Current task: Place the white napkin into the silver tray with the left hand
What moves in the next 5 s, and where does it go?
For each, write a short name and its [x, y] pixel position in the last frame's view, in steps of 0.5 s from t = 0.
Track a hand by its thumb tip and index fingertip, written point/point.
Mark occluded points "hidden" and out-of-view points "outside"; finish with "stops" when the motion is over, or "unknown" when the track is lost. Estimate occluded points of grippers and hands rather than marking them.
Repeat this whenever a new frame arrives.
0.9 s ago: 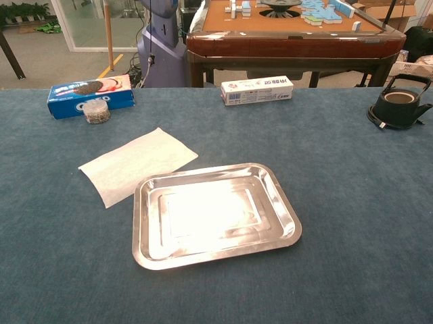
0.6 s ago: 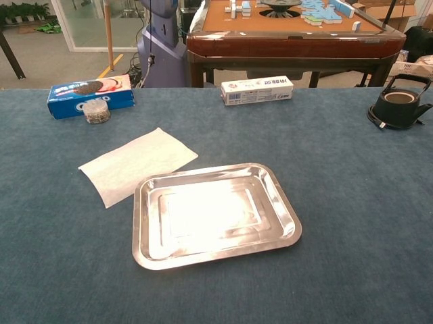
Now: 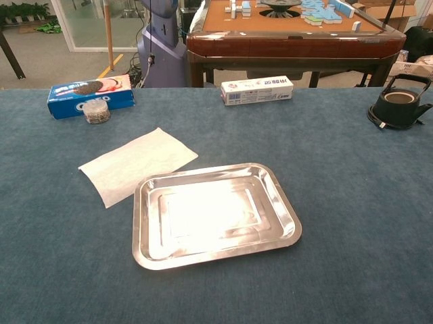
white napkin: [136, 164] [136, 164] [136, 164] [136, 164] [136, 164] [136, 164] [136, 164] [138, 161] [139, 161] [139, 159] [139, 156]
left robot hand: outside [7, 169]/[36, 119] [42, 185]/[78, 134] [70, 194]/[106, 148] [82, 196]/[112, 155] [87, 193]/[111, 155] [90, 192]/[110, 156] [99, 177]/[108, 160] [102, 176]/[106, 164] [101, 171]/[103, 165] [101, 167]/[104, 166]

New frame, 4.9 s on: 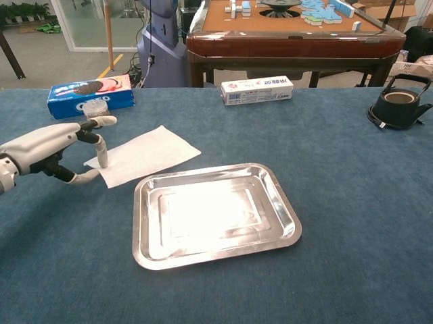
white napkin: [140, 157] [137, 153] [153, 155] [181, 184] [184, 200] [190, 210] [199, 210] [208, 213] [214, 213] stops
left robot hand: [101, 169]/[104, 167] [99, 157]/[101, 158] [110, 144]/[114, 146] [121, 160]/[125, 164] [126, 183]/[129, 187] [133, 199]/[136, 203] [140, 204]/[144, 208] [142, 209]/[157, 200] [140, 216]/[163, 187] [89, 197]/[117, 162] [39, 177]/[70, 139]

